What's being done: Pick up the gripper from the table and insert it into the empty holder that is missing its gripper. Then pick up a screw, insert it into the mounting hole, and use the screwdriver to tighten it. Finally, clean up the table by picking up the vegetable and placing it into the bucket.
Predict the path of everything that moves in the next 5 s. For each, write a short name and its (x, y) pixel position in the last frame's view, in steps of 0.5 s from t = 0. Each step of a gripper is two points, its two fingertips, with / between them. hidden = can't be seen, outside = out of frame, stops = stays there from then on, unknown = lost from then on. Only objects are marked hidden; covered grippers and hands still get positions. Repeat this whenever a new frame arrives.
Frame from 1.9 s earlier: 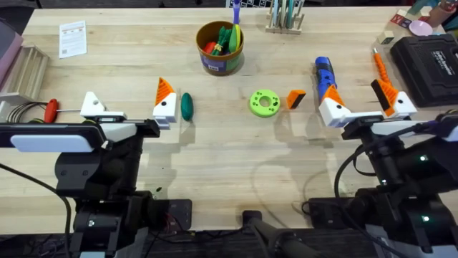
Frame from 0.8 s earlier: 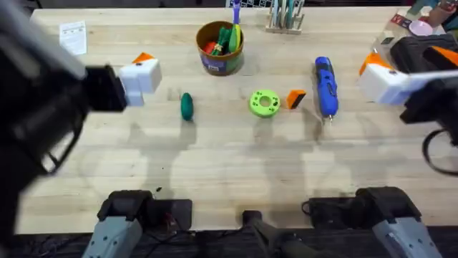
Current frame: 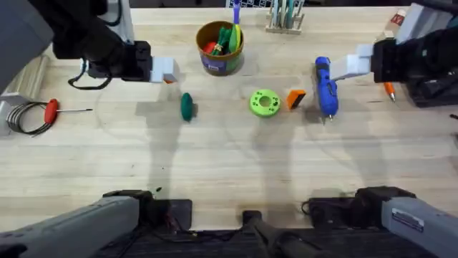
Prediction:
left gripper: (97, 72)/(167, 82) (145, 92)/(198, 103) (149, 99)/(192, 107) (159, 99)/(188, 108) (169, 99)/(183, 110) (152, 80)/(171, 90) (140, 68)/(163, 77) (129, 66)/(166, 76) (105, 66)/(175, 77) (89, 66)/(177, 75) (74, 69)/(165, 61)

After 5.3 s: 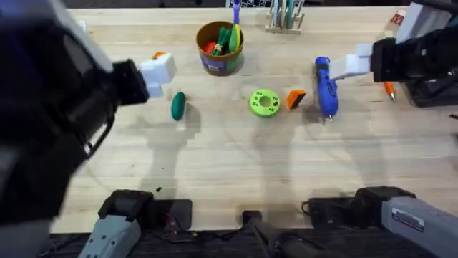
left gripper: (66, 70)/(157, 52) (84, 81)/(154, 59) (99, 84)/(165, 69) (126, 78)/(197, 89) (150, 87)/(212, 110) (156, 87)/(217, 116) (167, 90)/(223, 126) (179, 98)/(230, 140) (183, 101)/(231, 146) (186, 103)/(233, 150) (187, 104)/(233, 150)

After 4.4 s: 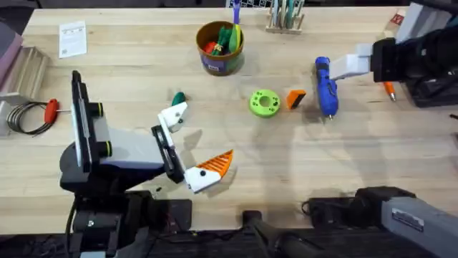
right gripper: (343, 77)/(396, 74) (343, 77)/(396, 74) (343, 77)/(396, 74) (343, 77)/(396, 74) (341, 79)/(394, 75) (335, 84)/(387, 79) (307, 90)/(351, 82) (289, 95)/(328, 86) (286, 96)/(322, 90) (282, 98)/(317, 93) (286, 97)/(312, 94)

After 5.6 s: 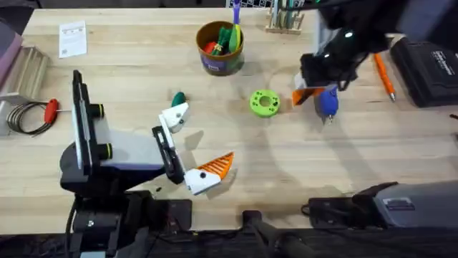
orange gripper finger with black pad: (301, 96) (291, 62) (267, 73) (242, 85) (233, 96) (228, 107) (221, 117) (210, 120) (204, 122) (200, 122) (199, 119)
right gripper: (298, 94)/(308, 93) (293, 60)/(303, 65) (269, 72)/(276, 79) (245, 84)/(249, 92) (237, 94)/(241, 102) (233, 104)/(237, 112) (228, 113)/(232, 120) (217, 116)/(222, 123) (212, 116)/(218, 124) (209, 117)/(214, 125) (207, 113)/(213, 121)

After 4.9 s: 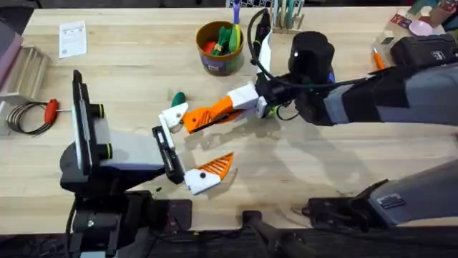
orange gripper finger with black pad: (200, 119) (198, 118) (196, 116) (194, 115) (190, 115) stops
left gripper: (188, 104)/(233, 152) (187, 103)/(233, 150) (185, 102)/(232, 148) (184, 101)/(231, 148) (185, 102)/(232, 149) (185, 102)/(232, 149) (185, 102)/(232, 149) (185, 102)/(232, 149) (185, 102)/(232, 149) (184, 101)/(231, 148) (212, 110)/(233, 150)
right gripper: (208, 113)/(213, 121) (206, 113)/(212, 120) (203, 110)/(209, 119) (201, 109)/(206, 118) (198, 108)/(203, 118) (194, 109)/(200, 118) (191, 109)/(198, 118) (191, 108)/(198, 117) (191, 108)/(197, 117) (190, 108)/(196, 117) (187, 102)/(201, 113)

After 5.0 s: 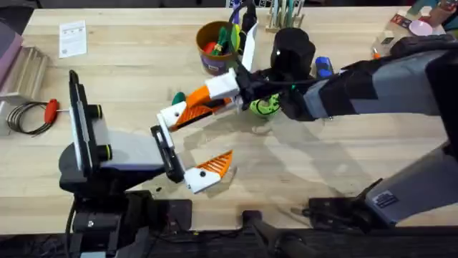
right gripper: (187, 102)/(201, 113) (185, 96)/(201, 108) (226, 82)/(248, 95) (279, 87)/(304, 83) (267, 106)/(285, 95) (263, 108)/(274, 98) (264, 107)/(274, 98) (266, 109)/(274, 101) (266, 108)/(273, 102) stops

